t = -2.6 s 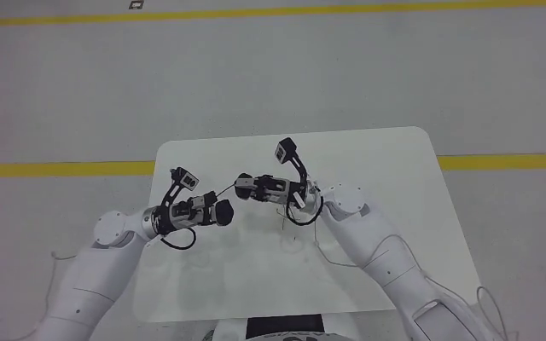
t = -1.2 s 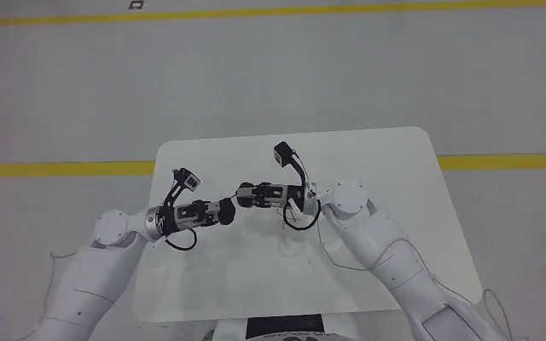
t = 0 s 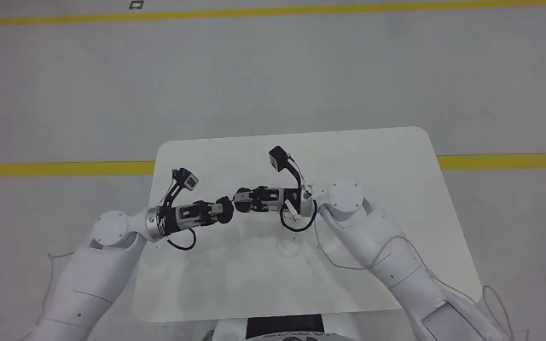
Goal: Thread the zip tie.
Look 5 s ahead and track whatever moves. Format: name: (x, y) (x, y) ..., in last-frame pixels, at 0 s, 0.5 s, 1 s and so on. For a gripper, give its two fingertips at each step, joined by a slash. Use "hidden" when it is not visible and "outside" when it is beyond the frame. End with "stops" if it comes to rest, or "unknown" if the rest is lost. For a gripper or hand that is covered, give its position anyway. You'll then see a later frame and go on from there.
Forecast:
black zip tie: (223, 205) (222, 200) (223, 195) (223, 195) (221, 198) (218, 200) (218, 205) (218, 212) (218, 219) (211, 219) (203, 217)
robot's left gripper: (233, 208)/(232, 208) (232, 204)/(231, 202) (231, 202)/(229, 199) (228, 199)/(227, 197) (229, 199)/(228, 198) (228, 199)/(227, 198) (228, 199)/(227, 199) (226, 209)/(226, 209) (230, 222)/(230, 222) (232, 223)/(232, 223) (213, 218)/(213, 218)
robot's right gripper: (232, 200)/(233, 200) (232, 195)/(232, 195) (235, 185)/(235, 186) (232, 189)/(232, 189) (230, 193)/(231, 193) (229, 195)/(229, 196) (229, 195)/(229, 196) (240, 176)/(249, 193) stops

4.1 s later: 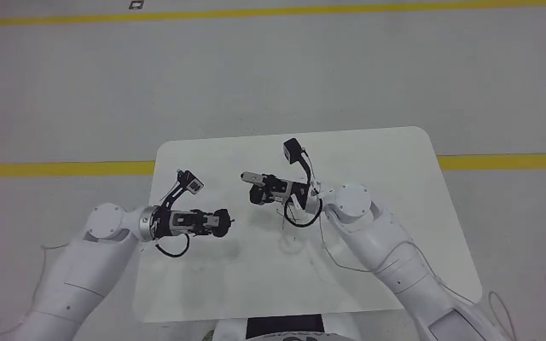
black zip tie: (218, 221) (209, 219) (201, 217) stops
robot's left gripper: (230, 223)/(230, 223) (230, 220)/(230, 220) (211, 217)/(210, 217) stops
robot's right gripper: (243, 176)/(251, 194) (243, 176)/(251, 194) (243, 176)/(251, 194) (243, 184)/(274, 187) (252, 211)/(291, 200) (252, 228)/(292, 208) (251, 233)/(291, 211) (257, 230)/(296, 205) (261, 231)/(299, 205) (273, 222)/(292, 209) (277, 221)/(291, 212)

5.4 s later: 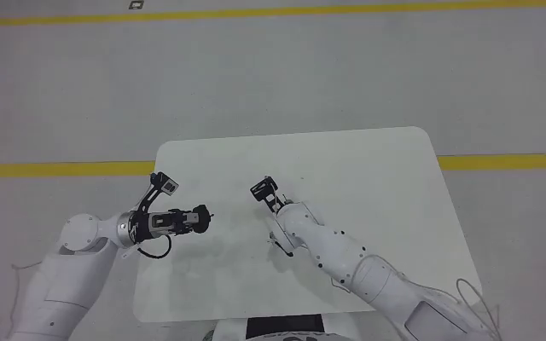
robot's right gripper: (279, 217)/(290, 209) (281, 216)/(292, 210) (288, 212)/(290, 211) (289, 208)/(289, 208) (285, 214)/(295, 207) (287, 213)/(295, 208) (284, 214)/(297, 206) (290, 207)/(291, 207) (287, 204)/(287, 204) (288, 210)/(288, 210) (285, 213)/(285, 213)

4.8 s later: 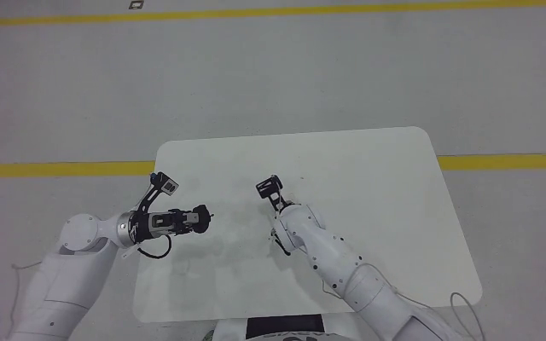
black zip tie: hidden hidden hidden hidden hidden hidden hidden hidden (276, 185) (270, 181) (263, 179)
robot's right gripper: (286, 212)/(286, 212) (280, 216)/(289, 211) (281, 212)/(289, 208) (283, 213)/(288, 210) (281, 214)/(288, 211) (284, 211)/(285, 210) (281, 200)/(282, 200) (274, 200)/(275, 200) (271, 186)/(272, 186) (264, 180)/(264, 180) (265, 178)/(265, 178)

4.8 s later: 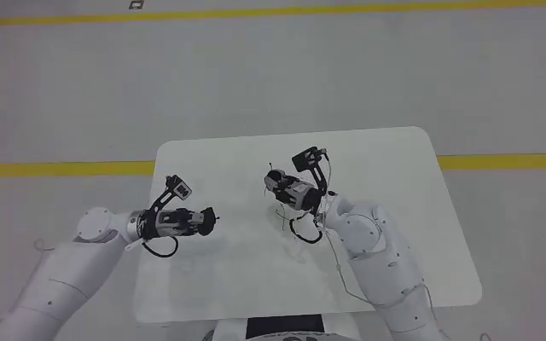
black zip tie: (268, 179) (256, 179) (245, 180) (234, 184) (229, 186) (225, 188) (222, 191) (219, 195) stops
robot's right gripper: (264, 180)/(265, 180) (254, 174)/(254, 173) (240, 183)/(240, 182) (229, 186)/(229, 186) (225, 187)/(226, 187) (219, 191)/(220, 191) (217, 193)/(218, 192) (214, 198)/(214, 197) stops

